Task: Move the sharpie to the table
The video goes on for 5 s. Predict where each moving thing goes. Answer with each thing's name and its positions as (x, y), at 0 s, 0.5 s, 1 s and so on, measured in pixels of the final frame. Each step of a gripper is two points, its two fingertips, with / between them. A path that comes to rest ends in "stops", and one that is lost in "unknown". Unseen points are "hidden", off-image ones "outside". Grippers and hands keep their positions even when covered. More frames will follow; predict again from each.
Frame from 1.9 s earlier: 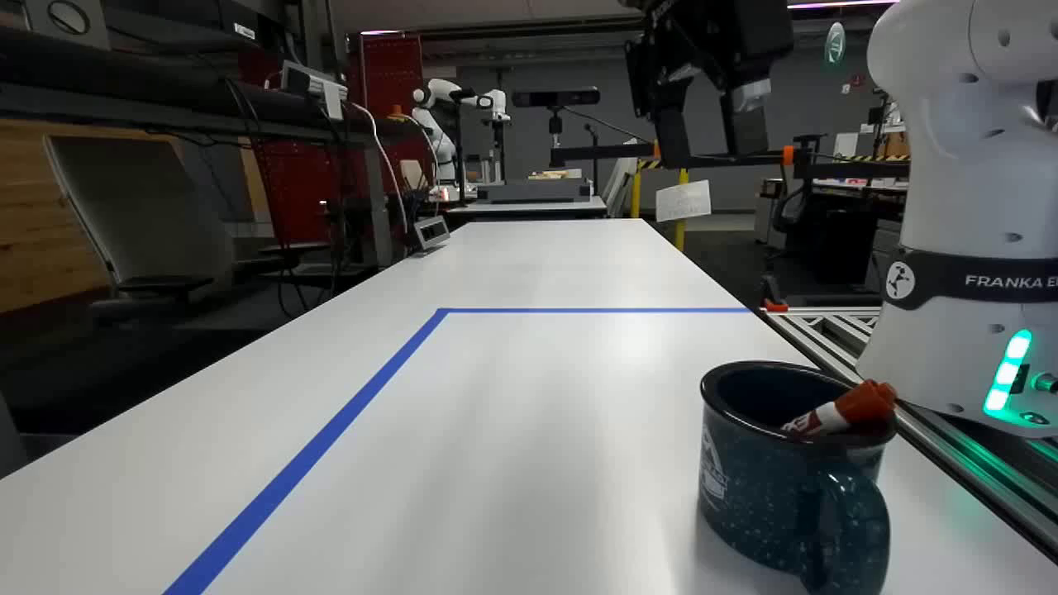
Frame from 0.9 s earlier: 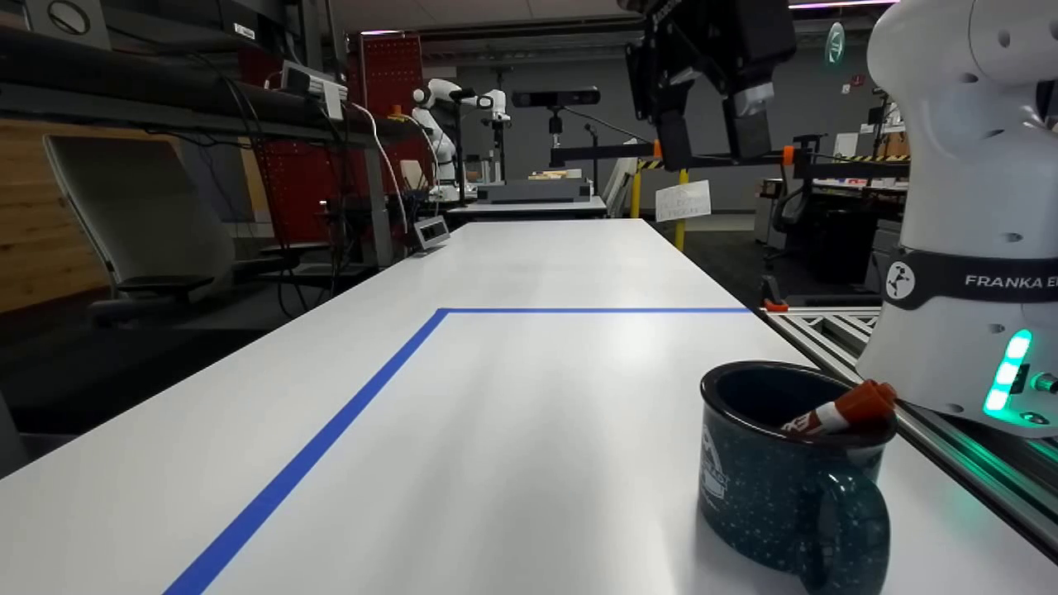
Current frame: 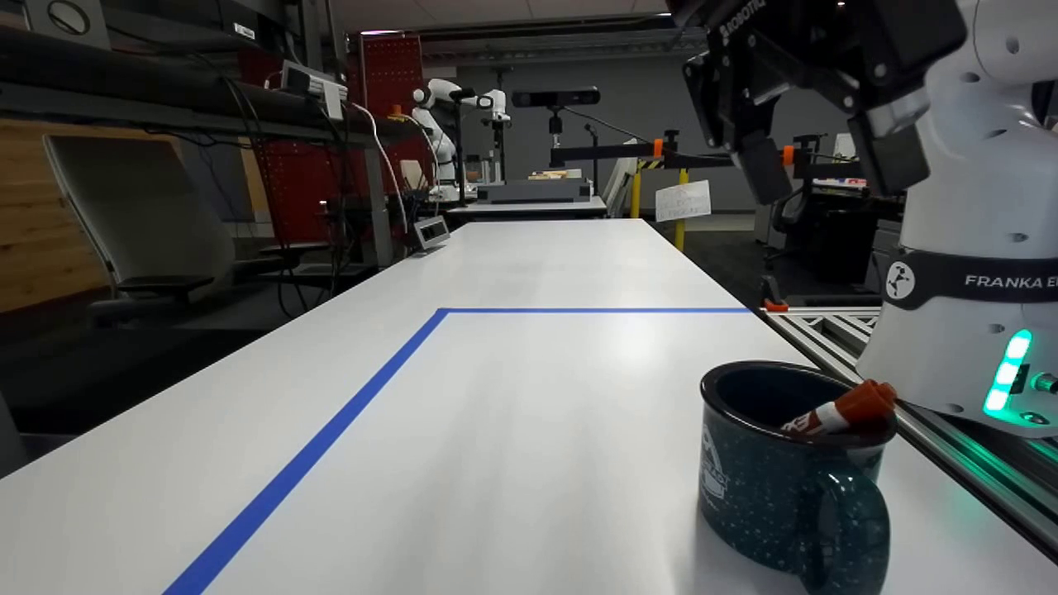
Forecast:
red Expo marker: (810, 428) (810, 428) (810, 428) (810, 428) (810, 428) (808, 425) (799, 418) (785, 412) (775, 407) (780, 359) (790, 240)
dark green speckled mug: (795, 473) (795, 473) (795, 473) (795, 473) (795, 473) (794, 471) (787, 463) (774, 452) stops
gripper: (774, 201)/(891, 191) (783, 246)/(891, 262) (782, 309)/(872, 357) (783, 335)/(853, 400) (811, 374)/(851, 420) (850, 389)/(892, 441) (863, 389)/(888, 424) (862, 385)/(871, 398) (851, 375)/(859, 386) (859, 299)/(869, 304) (870, 179)/(882, 177)

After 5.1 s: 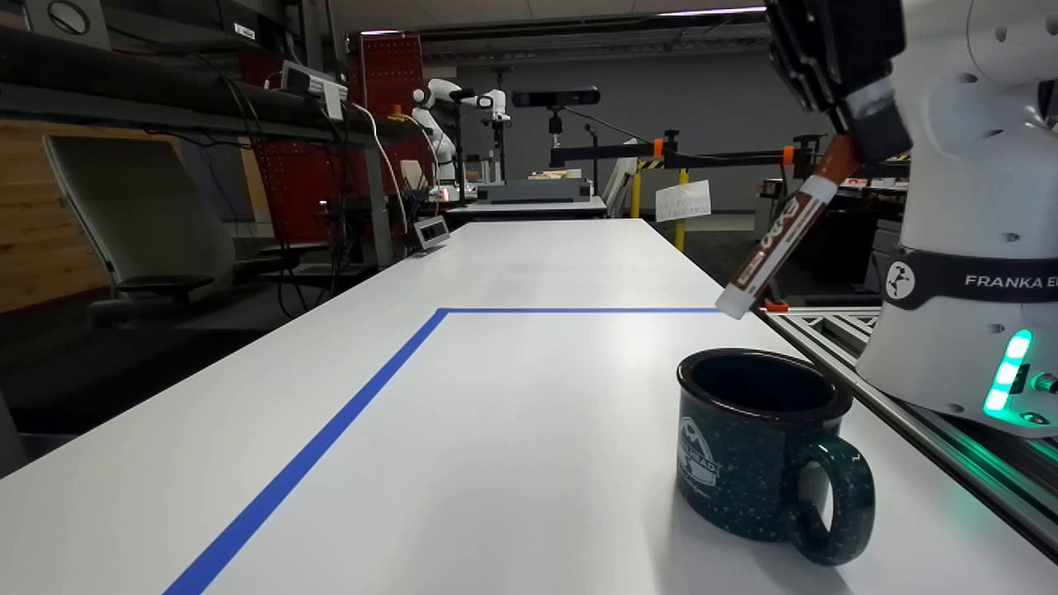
red Expo marker: (792, 223) (762, 219) (748, 237) (687, 275) (591, 307) (539, 365) (505, 431) (500, 464) (514, 457) (515, 410) (511, 371)
gripper: (871, 167)/(882, 164) (833, 165)/(838, 168) (810, 192)/(813, 198) (747, 237)/(747, 244) (659, 278)/(659, 285) (569, 330)/(569, 338) (554, 405)/(557, 414) (581, 439)/(586, 447) (596, 427)/(625, 455) (649, 319)/(719, 350) (754, 213)/(839, 223)

